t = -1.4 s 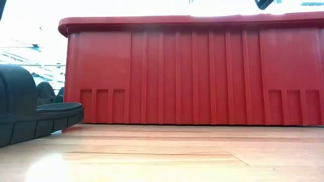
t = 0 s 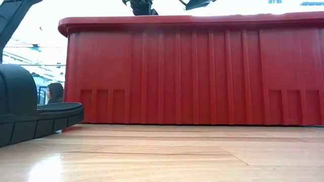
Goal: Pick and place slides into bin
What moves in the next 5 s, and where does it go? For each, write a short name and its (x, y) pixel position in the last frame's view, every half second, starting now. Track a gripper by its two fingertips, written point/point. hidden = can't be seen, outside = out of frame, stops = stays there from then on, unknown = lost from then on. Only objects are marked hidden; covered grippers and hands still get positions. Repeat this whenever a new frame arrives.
robot's left gripper: (155, 28)/(155, 28) (166, 22)/(166, 22) (171, 16)/(171, 16) (175, 14)/(175, 14) (177, 10)/(177, 9) (170, 8)/(170, 5) outside stops
robot's right gripper: (186, 7)/(185, 9) (183, 14)/(181, 15) (184, 28)/(181, 29) (183, 29)/(180, 29) (193, 28)/(193, 29) (216, 32)/(216, 32) (242, 71)/(242, 71) (250, 73)/(250, 73) (253, 79)/(252, 80) (254, 78)/(250, 83) (250, 70)/(245, 76)

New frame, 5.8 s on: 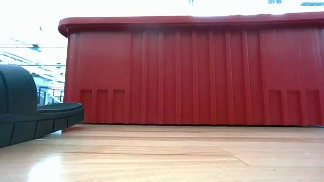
chunky black slide: (26, 107) (26, 107) (26, 107) (26, 107) (26, 107) (26, 107) (41, 32) hidden hidden hidden hidden
robot's left gripper: outside outside outside outside outside outside outside outside outside (164, 13)/(164, 13) (167, 40)/(167, 40)
robot's right gripper: outside outside outside outside outside outside outside outside outside outside (203, 31)/(203, 31)

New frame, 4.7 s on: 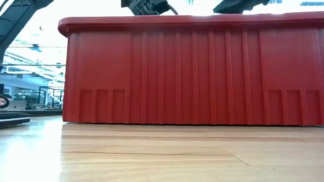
robot's left gripper: (165, 34)/(165, 34) (167, 43)/(167, 43) (170, 45)/(170, 45) (173, 47)/(173, 47) (171, 48)/(171, 48) (173, 47)/(172, 47) (177, 45)/(174, 39) (184, 43)/(181, 37) (186, 42)/(183, 37) (183, 43)/(185, 41) outside
robot's right gripper: (212, 11)/(212, 11) (196, 29)/(196, 29) (191, 21)/(190, 25) (186, 34)/(184, 38) (186, 49)/(183, 52) (184, 48)/(184, 48) (194, 40)/(194, 40) (197, 38)/(197, 38) (199, 39)/(199, 39) (199, 33)/(199, 33) (204, 35)/(204, 35)

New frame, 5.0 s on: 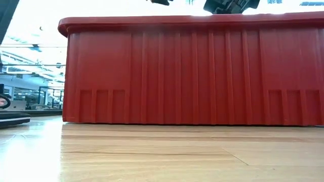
robot's right gripper: (204, 35)/(204, 35) (208, 45)/(208, 45) (210, 63)/(210, 63) (209, 63)/(209, 63) (210, 63)/(210, 63) (210, 63)/(210, 63) (210, 61)/(210, 61) (211, 59)/(211, 59) (218, 71)/(218, 71) (219, 81)/(219, 81) (217, 69)/(215, 76)

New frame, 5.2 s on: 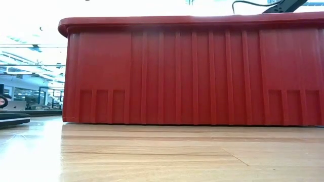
robot's right gripper: (217, 65)/(215, 74) (212, 49)/(212, 56) (212, 23)/(212, 23) outside outside outside outside outside outside outside outside

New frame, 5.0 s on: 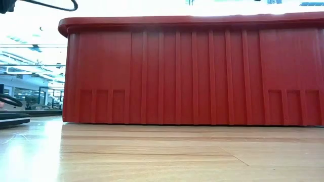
black slide with white stripe: (12, 120) (12, 120) (21, 118) (28, 92) (51, 20) hidden hidden hidden hidden hidden hidden
robot's left gripper: outside outside outside outside outside outside outside (167, 35)/(167, 35) (180, 58)/(180, 58) (184, 73)/(184, 73) (185, 73)/(188, 68)

